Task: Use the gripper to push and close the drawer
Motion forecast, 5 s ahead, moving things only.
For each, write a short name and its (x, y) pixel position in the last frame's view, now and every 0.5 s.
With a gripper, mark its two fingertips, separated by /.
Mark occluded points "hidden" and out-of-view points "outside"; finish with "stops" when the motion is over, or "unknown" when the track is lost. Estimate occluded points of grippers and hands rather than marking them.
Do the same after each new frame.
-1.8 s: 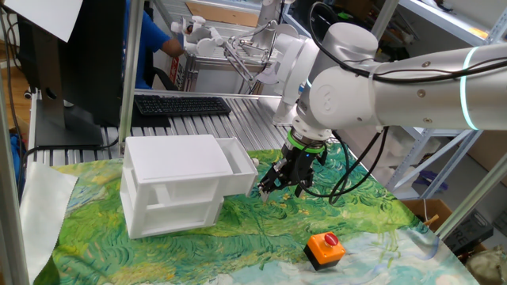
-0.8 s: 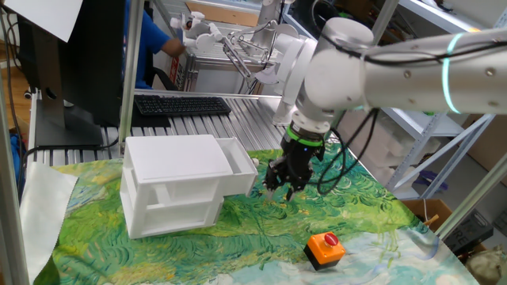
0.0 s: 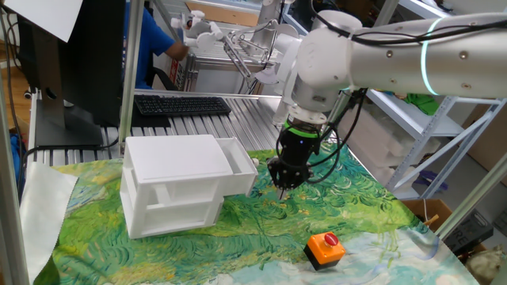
gripper: (279, 198)/(279, 198) (280, 195)/(280, 195) (280, 180)/(280, 180) (278, 176)/(278, 176) (272, 177)/(272, 177) (271, 177)/(271, 177) (269, 177)/(269, 177) (269, 177)/(269, 177) (270, 178)/(270, 178) (269, 177)/(269, 177) (265, 176)/(265, 176)

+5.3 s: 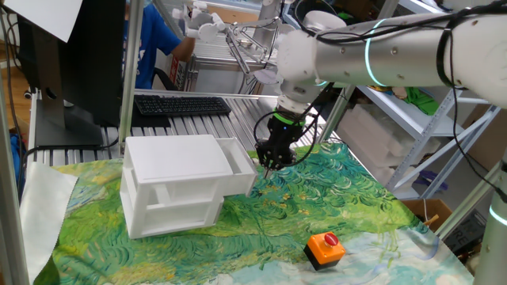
gripper: (264, 177)/(264, 177) (264, 173)/(264, 173) (263, 175)/(263, 175) (261, 174)/(261, 174) (262, 175)/(262, 175) (261, 175)/(261, 175) (261, 175)/(261, 175) (260, 175)/(260, 175) (260, 174)/(260, 174) (255, 170)/(255, 170) (253, 172)/(253, 172)

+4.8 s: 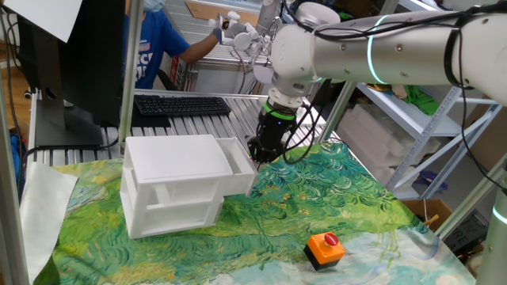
white plastic drawer: (204, 169) (202, 169) (197, 169) (192, 169) (189, 169) (186, 170) (181, 170) stops
gripper: (255, 171)/(255, 171) (251, 171)/(251, 171) (247, 170)/(247, 170) (241, 174)/(241, 174) (239, 172)/(239, 172) (237, 173)/(237, 173) (234, 173)/(234, 173) (230, 176)/(230, 176) (228, 175)/(228, 175) (233, 175)/(233, 175) (249, 176)/(249, 176)

